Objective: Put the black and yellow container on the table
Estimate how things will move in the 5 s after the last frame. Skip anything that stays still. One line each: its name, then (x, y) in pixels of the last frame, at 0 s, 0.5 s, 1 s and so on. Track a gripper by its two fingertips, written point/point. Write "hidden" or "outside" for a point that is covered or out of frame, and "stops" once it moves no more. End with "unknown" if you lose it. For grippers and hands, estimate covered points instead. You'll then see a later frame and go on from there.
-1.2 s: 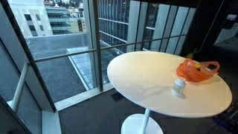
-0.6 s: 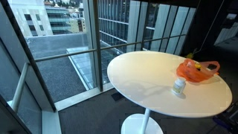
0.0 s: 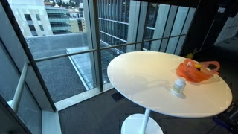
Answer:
gripper: (230, 18)/(218, 21) (229, 26)/(214, 28) (229, 35)/(213, 37) (228, 36)/(213, 37) (225, 42)/(210, 43) (220, 51)/(206, 52) (218, 58)/(204, 58) (214, 62)/(201, 63) (212, 65)/(199, 65) (210, 64)/(197, 65) (207, 64)/(194, 65)

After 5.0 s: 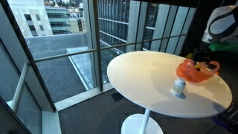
black and yellow container: (195, 71) (195, 71) (196, 70) (197, 65) (198, 55) (194, 55) (196, 64) (197, 72) (196, 78) stops
gripper: (207, 64)/(194, 65) (205, 66)/(194, 67) (201, 66)/(195, 67) (203, 60)/(198, 60) (208, 49)/(202, 49) (203, 47)/(197, 48) (203, 57)/(198, 59) (204, 66)/(199, 68) (203, 71)/(198, 73) (203, 72)/(197, 74) (206, 70)/(196, 73)

